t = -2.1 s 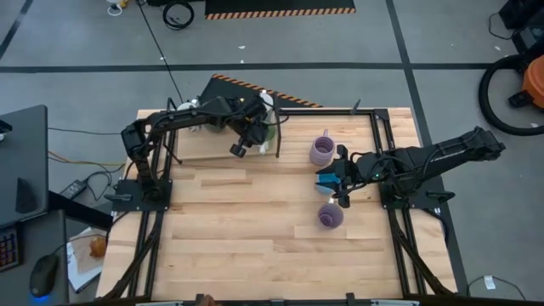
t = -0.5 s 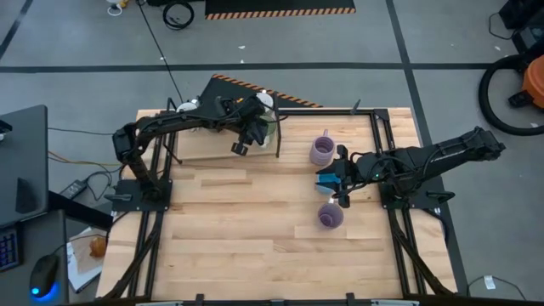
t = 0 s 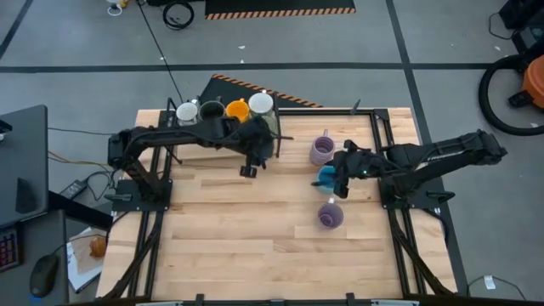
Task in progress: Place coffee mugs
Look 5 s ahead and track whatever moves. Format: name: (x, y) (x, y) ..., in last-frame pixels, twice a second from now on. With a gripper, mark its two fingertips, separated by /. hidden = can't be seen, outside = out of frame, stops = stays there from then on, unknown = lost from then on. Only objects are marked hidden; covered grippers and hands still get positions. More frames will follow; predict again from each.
blue mug: (327, 180) (327, 180) (327, 180) (325, 182) (317, 186) (305, 191) (298, 193) (297, 194) (293, 196) (289, 198) (287, 200)
robot's left gripper: (269, 150)/(267, 159) (282, 163)/(280, 172) (286, 168)/(285, 176) (280, 179)/(279, 187) (279, 187)/(279, 195) (278, 190)/(278, 198) (276, 192)/(275, 200) (275, 193)/(275, 201) (274, 194)/(274, 202) (274, 193)/(274, 202) (282, 201)/(280, 210)
robot's right gripper: (323, 174)/(325, 166) (333, 183)/(336, 176) (345, 166)/(350, 159) (342, 172)/(347, 165) (331, 179)/(334, 173) (314, 189)/(316, 183) (316, 187)/(318, 180) (312, 188)/(314, 182) (300, 197)/(301, 190) (311, 188)/(313, 181) (313, 189)/(315, 182)

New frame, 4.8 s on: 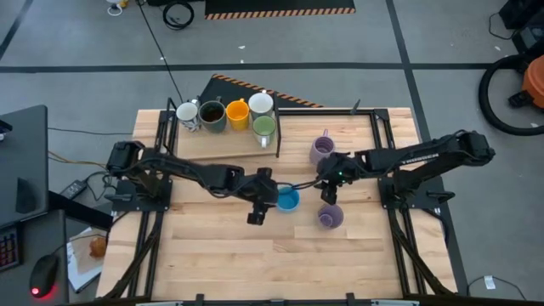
robot's left gripper: (277, 197)/(275, 206) (285, 205)/(283, 214) (277, 225)/(274, 234) (280, 226)/(278, 235) (278, 210)/(278, 219) (274, 195)/(275, 203) (272, 195)/(273, 204) (274, 205)/(275, 214) (278, 208)/(279, 217) (272, 198)/(274, 206) (270, 202)/(271, 211)
robot's right gripper: (315, 187)/(317, 180) (303, 188)/(305, 180) (296, 179)/(298, 171) (294, 181)/(295, 173) (300, 192)/(301, 184) (301, 205)/(301, 197) (303, 199)/(304, 191) (297, 184)/(299, 176) (296, 190)/(298, 182) (299, 199)/(300, 191) (306, 191)/(307, 182)

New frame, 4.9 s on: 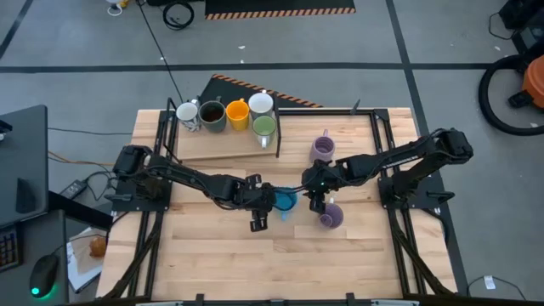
blue mug: (286, 201) (286, 201) (286, 201) (286, 201) (283, 199) hidden (243, 161) (242, 153) (240, 139) (240, 136) (240, 135)
robot's left gripper: (269, 201)/(270, 209) (277, 201)/(277, 210) (285, 202)/(283, 212) (283, 206)/(280, 215) (281, 205)/(279, 210) (262, 201)/(261, 202) (245, 176)/(245, 177) (238, 154)/(237, 156) (237, 145)/(237, 147) (239, 143)/(238, 145) (239, 140)/(237, 145)
robot's right gripper: (304, 195)/(305, 187) (314, 175)/(315, 167) (316, 175)/(318, 167) (316, 178)/(318, 170) (315, 182)/(317, 173) stops

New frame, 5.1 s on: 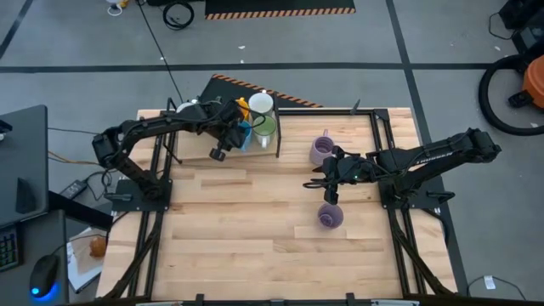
lavender ribbed mug: (322, 150) (322, 150) (322, 150) (322, 150) (322, 150) (322, 150) (322, 150) (322, 150) hidden (311, 177) (308, 184)
robot's left gripper: (240, 140)/(237, 146) (239, 136)/(236, 144) (241, 143)/(240, 151) (245, 156)/(245, 164) (263, 167)/(262, 175) (270, 168)/(271, 176) (262, 170)/(263, 178) (256, 175)/(257, 183) (245, 187)/(245, 195) (254, 196)/(253, 204) (262, 193)/(261, 201)
robot's right gripper: (312, 180)/(313, 172) (312, 180)/(314, 172) (311, 178)/(313, 169) (311, 177)/(313, 169) (320, 168)/(323, 160) (321, 159)/(324, 151) (319, 155)/(321, 148) (321, 160)/(322, 154) (322, 164)/(322, 162) (319, 180)/(319, 178) (313, 199)/(311, 197)

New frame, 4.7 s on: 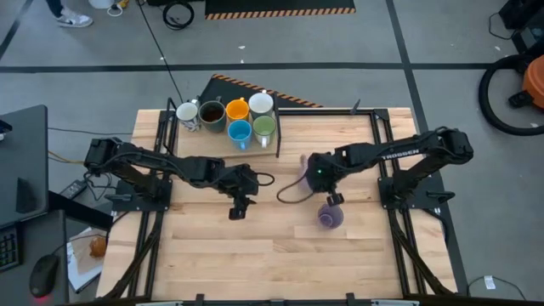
lavender ribbed mug: (311, 177) (306, 189) (300, 202) (298, 206) (296, 209) (294, 206) (292, 203) (290, 201) (282, 190) (279, 186) (270, 185)
robot's left gripper: (256, 196)/(256, 204) (268, 193)/(267, 201) (275, 183)/(275, 190) (282, 185)/(279, 195) (288, 194)/(285, 201) (287, 195)/(286, 198) (287, 195)/(286, 197) (287, 188)/(286, 191) (284, 183)/(284, 186) (282, 182)/(282, 186) (264, 177)/(265, 180)
robot's right gripper: (316, 190)/(316, 188) (311, 201)/(309, 199) (313, 214)/(311, 212) (311, 220)/(309, 218) (311, 220)/(309, 218) (311, 217)/(309, 214) (311, 216)/(305, 207) (319, 201)/(315, 191) (317, 193)/(314, 182) (314, 197)/(313, 186) (310, 198)/(309, 188)

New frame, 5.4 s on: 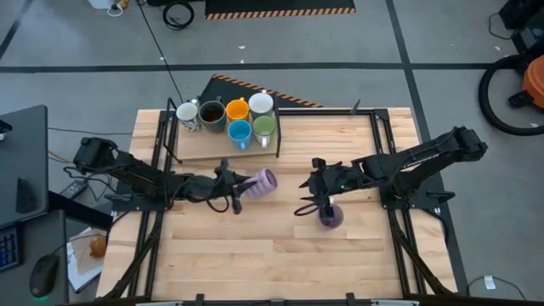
lavender ribbed mug: (261, 184) (263, 187) (266, 190) (269, 191) (274, 191) (280, 191) (283, 189) stops
robot's left gripper: (256, 179)/(257, 182) (257, 183)/(258, 186) (259, 186)/(260, 189) (261, 190)/(262, 193) (261, 194)/(263, 198) (260, 196)/(263, 204) (263, 191)/(266, 200) (263, 179)/(267, 188) (272, 180)/(275, 190) (280, 184)/(283, 194) (279, 187)/(280, 191)
robot's right gripper: (302, 198)/(301, 188) (289, 198)/(287, 188) (281, 203)/(277, 193) (282, 200)/(281, 197) (286, 198)/(285, 195) (295, 197)/(294, 195) stops

